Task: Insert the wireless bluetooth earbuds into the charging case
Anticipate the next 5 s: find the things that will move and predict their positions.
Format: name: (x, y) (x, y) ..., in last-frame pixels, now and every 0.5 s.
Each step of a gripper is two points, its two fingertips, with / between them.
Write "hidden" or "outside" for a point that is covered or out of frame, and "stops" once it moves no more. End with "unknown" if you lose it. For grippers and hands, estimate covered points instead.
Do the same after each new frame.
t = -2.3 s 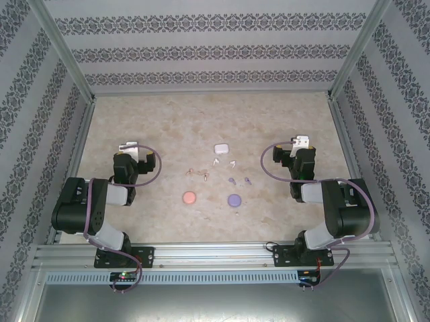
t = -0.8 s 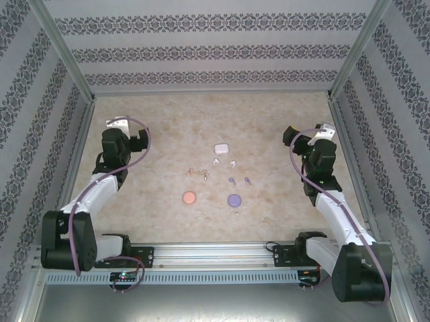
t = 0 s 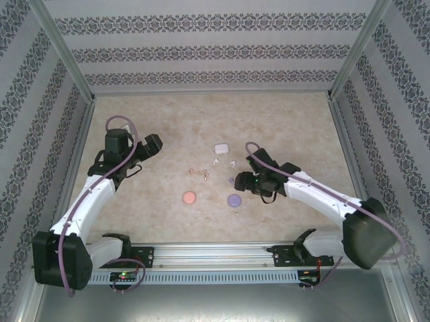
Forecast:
purple charging case: (234, 200) (234, 200) (234, 200) (234, 200) (234, 200) (234, 199) (226, 170) (216, 141) (210, 140) hidden hidden
robot's left gripper: (139, 151)/(158, 141) (155, 154)/(176, 147) (161, 153)/(182, 148) (162, 154)/(184, 149) (162, 153)/(184, 149) (165, 155)/(186, 149) (170, 156)/(187, 152) (186, 153)/(199, 150) (201, 147)/(211, 147) (205, 145)/(212, 144) (208, 143)/(211, 143)
robot's right gripper: (240, 185)/(256, 189) (229, 194)/(246, 197) (230, 198)/(246, 200) (229, 197)/(245, 202) (228, 199)/(242, 203) (231, 199)/(240, 201) (221, 161)/(229, 165) (214, 136)/(219, 144) (209, 135)/(213, 143) stops

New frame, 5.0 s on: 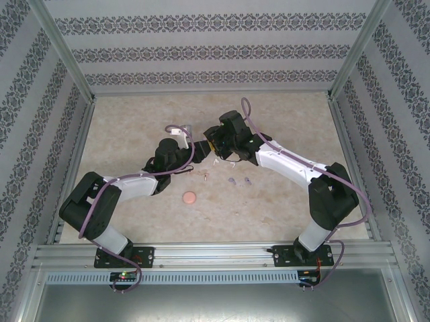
robot's right gripper: (207, 137)/(211, 145) (208, 133)/(214, 146) (234, 128)/(244, 137) (223, 143)/(232, 142) (218, 143)/(224, 142) (229, 150)/(235, 150) (225, 143)/(229, 142) (222, 144)/(226, 144) (221, 141)/(224, 141) (220, 141)/(222, 141) (220, 140)/(220, 140)

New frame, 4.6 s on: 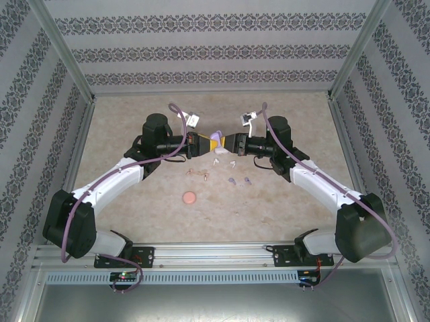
purple charging case: (216, 138) (216, 137) (218, 132) (218, 134) (215, 139) (212, 139) (208, 135) (198, 128) (188, 121) (182, 122) (177, 125)
robot's left gripper: (216, 143)/(217, 144) (216, 142)/(217, 143) (204, 133)/(216, 141) (200, 128)/(210, 136) (206, 138)/(211, 143) (210, 141)/(213, 144) (211, 142)/(212, 143) (205, 142)/(206, 143) (192, 125)/(194, 127) (184, 126)/(187, 128) (179, 126)/(183, 127)
robot's right gripper: (220, 141)/(222, 140) (220, 140)/(220, 140) (223, 135)/(224, 135) (223, 134)/(224, 134) (217, 140)/(217, 140) (216, 139)/(217, 138) (216, 137)/(216, 137) (225, 139)/(233, 135) (228, 167)/(239, 166) (227, 175)/(237, 173) (222, 175)/(232, 173)

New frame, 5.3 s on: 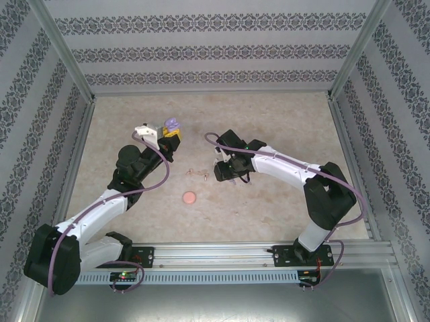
robot's right gripper: (220, 176)/(230, 173) (225, 180)/(234, 177) (227, 185)/(235, 182) (227, 185)/(236, 182) (231, 178)/(240, 175) (223, 175)/(233, 174) (226, 176)/(236, 176) (228, 176)/(236, 177) (229, 178)/(236, 179) (231, 179)/(235, 179) (229, 180)/(231, 179)

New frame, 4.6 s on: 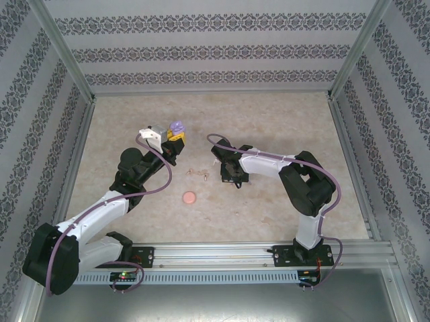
purple charging case: (177, 128) (178, 129) (180, 131) (188, 136) (204, 133) (211, 132) stops
robot's left gripper: (180, 131)/(184, 133) (181, 132)/(184, 134) (183, 134)/(186, 136) (190, 139)/(193, 142) (206, 136)/(209, 140) (213, 134)/(216, 138) stops
robot's right gripper: (231, 179)/(234, 179) (228, 180)/(230, 180) (226, 178)/(228, 178) (225, 134)/(227, 134) (219, 116)/(221, 115) (211, 129)/(213, 128) (212, 126)/(214, 125) (213, 126)/(214, 126) stops

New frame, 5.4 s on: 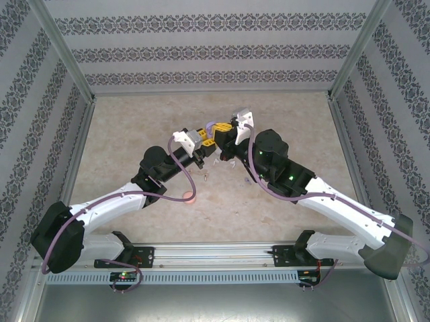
purple charging case: (212, 129) (211, 129) (212, 128) (212, 127) (211, 125) (212, 127) (213, 131) (206, 135) stops
purple earbud: hidden hidden hidden hidden hidden (210, 131) (211, 134) (205, 138) stops
robot's left gripper: (214, 131)/(217, 135) (213, 131)/(217, 134) (214, 131)/(217, 134) (214, 131)/(217, 134) (213, 127)/(217, 130) (214, 128)/(217, 131) (217, 132)/(220, 136) (208, 138)/(211, 142) stops
robot's right gripper: (214, 128)/(215, 128) (211, 127)/(212, 127) (211, 131)/(214, 130) (204, 133)/(216, 129) (202, 128)/(221, 125) (211, 120)/(229, 120) (240, 129)/(248, 130) (246, 173)/(256, 175) (242, 177)/(252, 180) stops

